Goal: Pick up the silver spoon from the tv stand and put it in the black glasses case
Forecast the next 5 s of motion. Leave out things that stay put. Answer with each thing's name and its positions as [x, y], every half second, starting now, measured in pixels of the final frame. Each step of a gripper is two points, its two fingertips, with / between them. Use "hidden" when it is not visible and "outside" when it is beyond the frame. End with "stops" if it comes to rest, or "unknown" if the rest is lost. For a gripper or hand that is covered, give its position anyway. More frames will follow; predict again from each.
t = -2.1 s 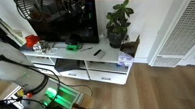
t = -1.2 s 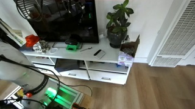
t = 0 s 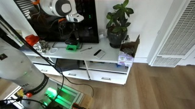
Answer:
gripper: [79, 41]/[77, 37] [81, 47]/[80, 42] [82, 48]/[81, 43] [82, 49]/[81, 45] [85, 51]/[84, 47] [87, 52]/[85, 48] [87, 52]/[85, 48] [87, 50]/[85, 46] [89, 49]/[86, 45] stops

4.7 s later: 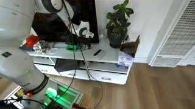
silver spoon: [86, 49] [86, 49] [86, 49] [86, 49] [86, 49] [86, 49] [86, 49] [85, 49] [83, 49] [81, 47] [78, 45]
gripper: [89, 49]/[86, 45] [89, 49]/[86, 45] [92, 49]/[88, 45] [92, 50]/[88, 47] [92, 49]/[89, 47] [92, 49]/[91, 48] [91, 49]/[90, 48] [89, 48]/[89, 48] [88, 48]/[87, 48] [84, 46]/[84, 46] [79, 42]/[79, 42]

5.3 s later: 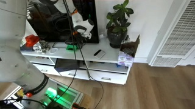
gripper: [78, 42]/[78, 42] [76, 41]/[76, 41] [75, 40]/[75, 40] [76, 40]/[76, 39] [77, 40]/[77, 40] [77, 42]/[77, 42] [78, 43]/[77, 41] [78, 43]/[75, 38] [77, 44]/[73, 39] [76, 43]/[70, 39] [75, 42]/[67, 40]

